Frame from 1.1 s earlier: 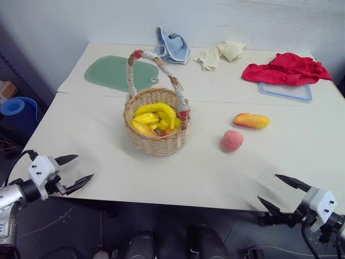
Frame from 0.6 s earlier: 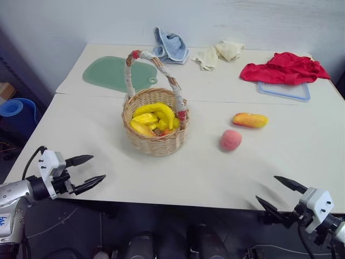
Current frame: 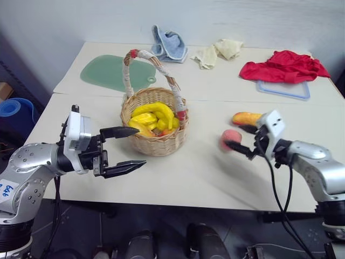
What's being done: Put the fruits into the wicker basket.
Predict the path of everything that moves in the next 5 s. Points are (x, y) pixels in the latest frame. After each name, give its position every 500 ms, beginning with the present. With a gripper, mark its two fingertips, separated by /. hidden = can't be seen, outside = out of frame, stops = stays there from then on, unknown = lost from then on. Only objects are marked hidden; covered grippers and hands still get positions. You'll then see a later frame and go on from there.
pink peach: (231, 140) (227, 135) (206, 131) (158, 118) (171, 128) (170, 128) (168, 128) (166, 127) (163, 127) (161, 127) (164, 128)
red and yellow mango: (250, 119) (250, 119) (250, 119) (250, 119) (250, 119) (249, 118) (248, 118) (247, 117) (239, 116) (232, 115) (145, 111)
wicker basket: (155, 115) (153, 115) (150, 114) (152, 113) (158, 114) (156, 114) (155, 114) (154, 114) (150, 114) (147, 114) (151, 114)
left gripper: (140, 131)/(147, 161) (127, 132)/(137, 158) (112, 132)/(124, 153) (100, 140)/(112, 160) (109, 135)/(120, 156) (119, 133)/(129, 155) (129, 131)/(137, 154) (136, 129)/(144, 153) (130, 130)/(140, 153) (125, 131)/(135, 153) (107, 141)/(119, 162)
right gripper: (238, 126)/(224, 142) (227, 125)/(216, 141) (204, 121)/(192, 138) (154, 106)/(138, 126) (168, 120)/(161, 151) (194, 116)/(187, 141) (220, 113)/(213, 131) (241, 111)/(234, 122) (236, 109)/(229, 123) (231, 108)/(223, 124) (150, 103)/(135, 123)

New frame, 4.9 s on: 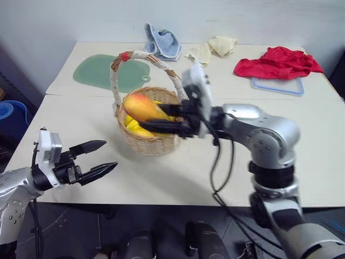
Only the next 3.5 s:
pink peach: (164, 128) (164, 128) (167, 129) (163, 129) (165, 131) (214, 119) (273, 122) (291, 124)
red and yellow mango: (147, 111) (141, 114) (145, 114) (142, 114) (146, 114) (202, 98) (273, 104) (293, 106)
wicker basket: (151, 114) (151, 114) (152, 114) (149, 115) (153, 116) (211, 100) (275, 106) (293, 108)
left gripper: (107, 142)/(118, 163) (110, 137)/(123, 158) (115, 133)/(128, 154) (125, 126)/(135, 147) (126, 123)/(136, 144) (136, 117)/(144, 140) (147, 117)/(151, 140) (140, 128)/(145, 151)
right gripper: (153, 105)/(138, 124) (138, 96)/(122, 119) (181, 114)/(180, 138) (182, 89)/(172, 108) (169, 104)/(168, 113) (237, 94)/(231, 99) (302, 104)/(295, 107) (335, 114)/(311, 122)

